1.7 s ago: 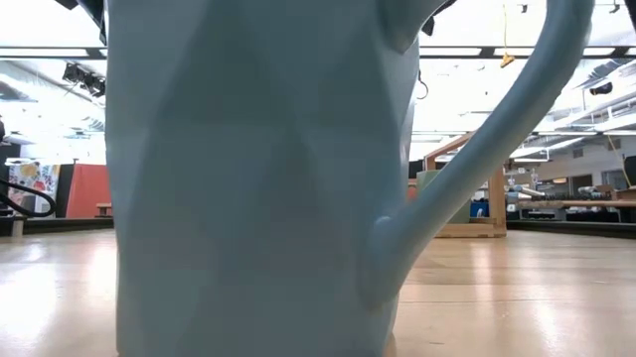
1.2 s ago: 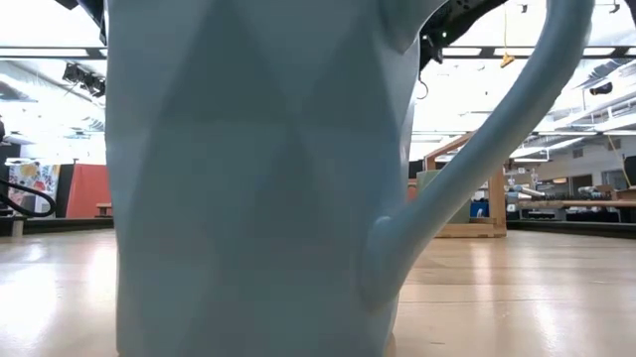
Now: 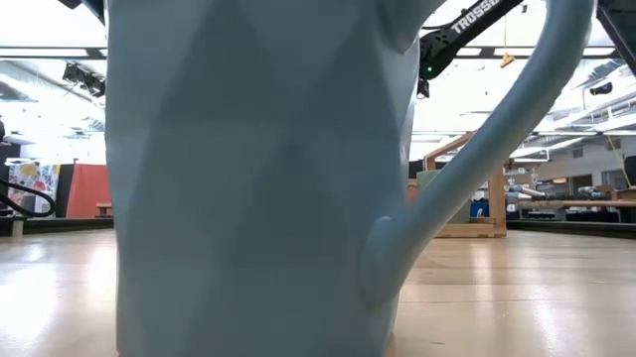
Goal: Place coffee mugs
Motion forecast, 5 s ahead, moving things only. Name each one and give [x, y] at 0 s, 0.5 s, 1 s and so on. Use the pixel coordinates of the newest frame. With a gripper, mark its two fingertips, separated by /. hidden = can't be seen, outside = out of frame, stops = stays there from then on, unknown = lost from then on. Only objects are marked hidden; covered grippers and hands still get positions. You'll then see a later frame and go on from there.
right gripper: [378, 175]/[384, 177] [380, 184]/[386, 186] [379, 187]/[386, 188] [377, 187]/[388, 188] [375, 185]/[389, 187] [374, 177]/[388, 180] [361, 134]/[378, 139] [322, 64]/[345, 69] outside outside outside

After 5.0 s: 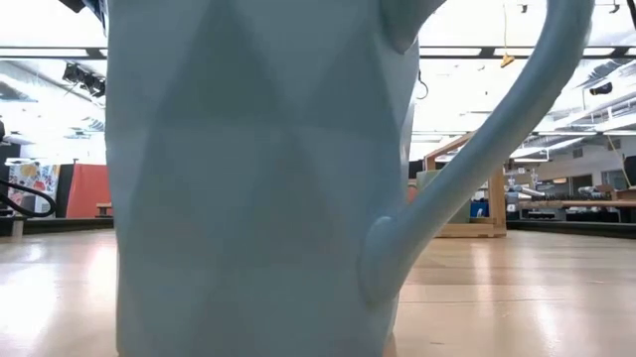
light blue faceted mug: [283, 167] [283, 167] [283, 167] [287, 165] [319, 159] [355, 159] [341, 115] [340, 82] [363, 124] [379, 149] [390, 174]
right gripper: outside outside outside outside outside outside outside [368, 37]/[376, 42] [380, 99]/[387, 101] [393, 127]/[399, 129] [403, 153]/[409, 154]

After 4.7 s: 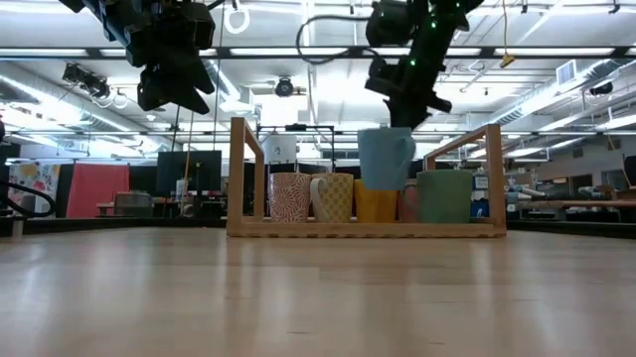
light blue faceted mug: [386, 158] [393, 184] [395, 196] stops
right gripper: [399, 137]/[404, 138] [405, 164]/[411, 165] [405, 175]/[412, 176] [402, 176]/[413, 177] [398, 176]/[413, 177] [386, 170]/[400, 171] [365, 117]/[374, 126] [341, 52]/[344, 72] [348, 18]/[346, 45] [349, 12]/[347, 40] [349, 12]/[347, 40]

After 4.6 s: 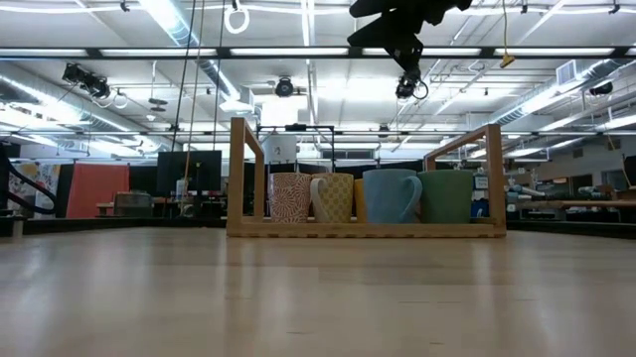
white mug with blue floral pattern: hidden hidden hidden hidden [244, 20] [281, 44] [295, 78] [295, 99] [293, 136] [286, 170] [283, 186]
left gripper: outside outside outside outside [205, 10]/[195, 16] [250, 20]/[241, 26] [273, 54]/[267, 59] [276, 79]/[270, 84] [278, 115]/[273, 118] [277, 147]/[271, 149] [278, 162]/[272, 164]
right gripper: [349, 12]/[347, 40] [349, 12]/[347, 40] [349, 12]/[347, 40] [353, 27]/[351, 54] [359, 52]/[357, 78] [361, 58]/[359, 83] stops

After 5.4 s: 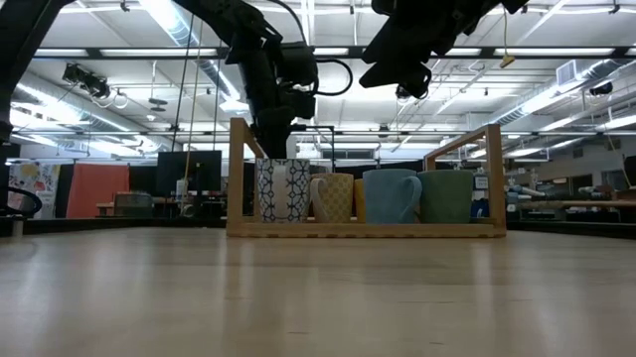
left gripper: [279, 168]/[273, 169] [286, 168]/[272, 167] [278, 142]/[265, 139] [270, 117]/[258, 111] outside outside outside outside outside outside outside

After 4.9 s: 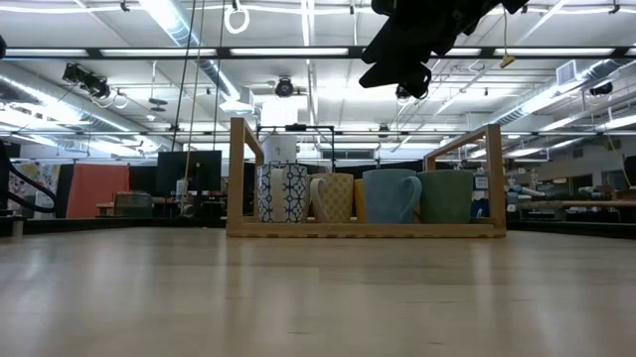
beige diamond-patterned mug: hidden hidden [151, 30] [266, 68] [288, 111] [310, 153] [328, 188] [329, 189] [330, 192] [336, 195] [339, 196]
left gripper: outside outside outside [249, 44]/[241, 49] [276, 86]/[268, 90] [302, 129]/[295, 132] [323, 167]/[317, 168] [326, 165]/[319, 167] [336, 165]/[329, 162] [341, 145]/[334, 141] [327, 104]/[320, 101]

